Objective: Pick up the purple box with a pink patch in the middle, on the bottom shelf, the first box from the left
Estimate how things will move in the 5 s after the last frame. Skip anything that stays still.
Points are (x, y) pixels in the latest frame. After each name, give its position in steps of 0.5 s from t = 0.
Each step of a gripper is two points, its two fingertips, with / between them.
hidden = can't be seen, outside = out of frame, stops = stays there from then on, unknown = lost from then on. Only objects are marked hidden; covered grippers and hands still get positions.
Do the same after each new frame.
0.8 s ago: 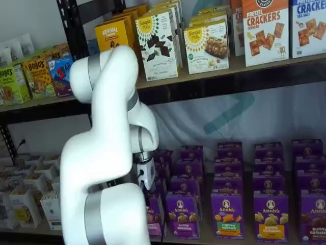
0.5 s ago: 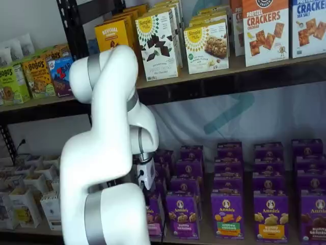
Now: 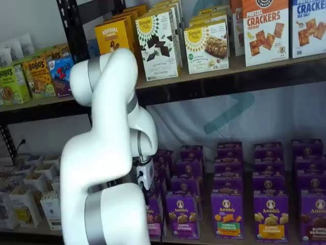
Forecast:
gripper: (146, 202)/(152, 186) (147, 203)/(152, 187) (150, 208)/(155, 193) (150, 213)/(155, 198) (150, 215)/(155, 200) (151, 214)/(155, 203) (151, 214)/(155, 204) (152, 213)/(154, 206) stops

